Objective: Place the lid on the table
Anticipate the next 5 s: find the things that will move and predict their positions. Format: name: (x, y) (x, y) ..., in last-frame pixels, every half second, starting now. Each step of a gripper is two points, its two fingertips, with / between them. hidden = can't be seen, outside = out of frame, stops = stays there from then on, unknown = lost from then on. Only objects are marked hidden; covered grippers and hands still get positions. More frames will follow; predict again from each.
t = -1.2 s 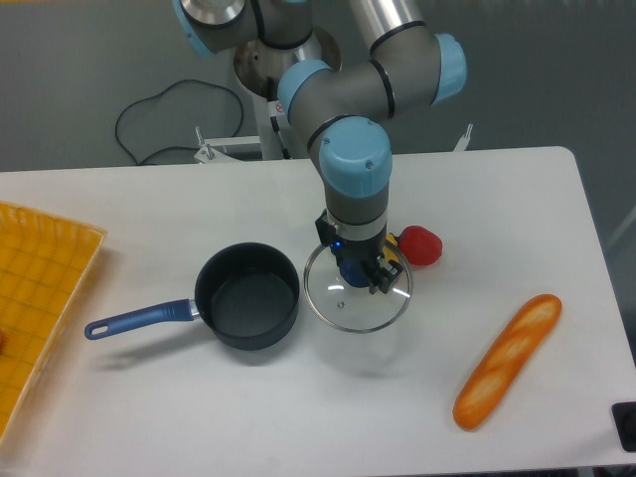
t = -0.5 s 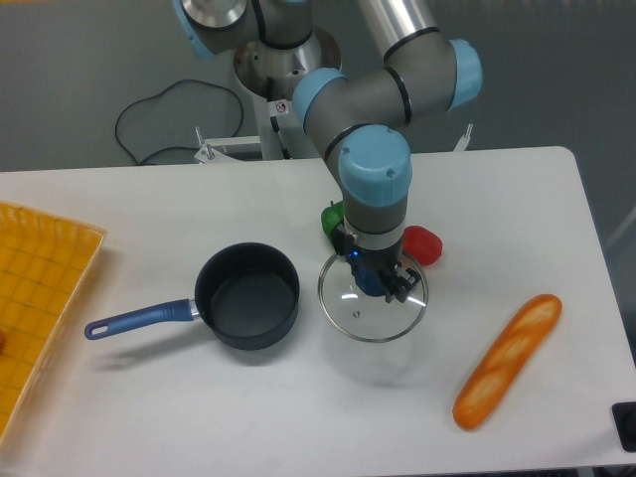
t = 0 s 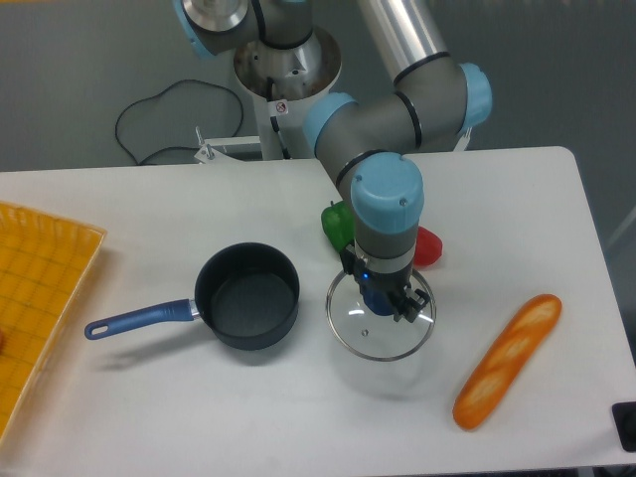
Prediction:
glass lid with blue knob: (381, 313) (386, 334) (389, 347) (387, 354) (386, 357) (386, 361) (385, 363) stops
gripper: (393, 313)/(370, 295) (400, 337)/(377, 319) (402, 350)/(379, 332) (400, 357)/(377, 339) (398, 358)/(376, 341) (398, 363)/(376, 345) (397, 368)/(375, 350) stops

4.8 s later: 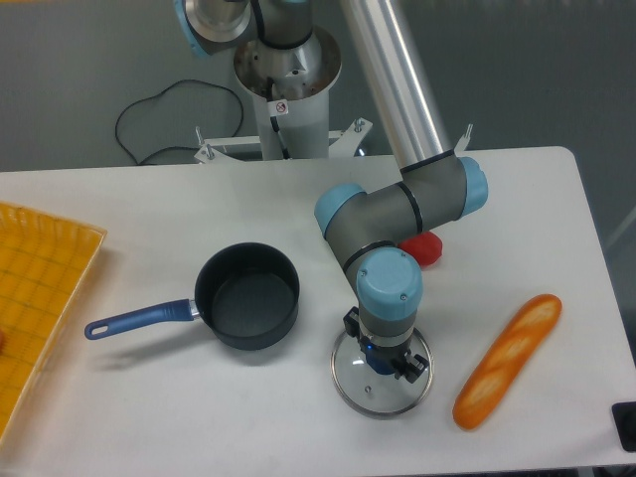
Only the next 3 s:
gripper: (394, 371)/(372, 354) (396, 373)/(370, 352) (400, 376)/(366, 349) (405, 377)/(363, 344) (407, 356)/(361, 323) (401, 333)/(357, 301) (418, 317)/(372, 284)

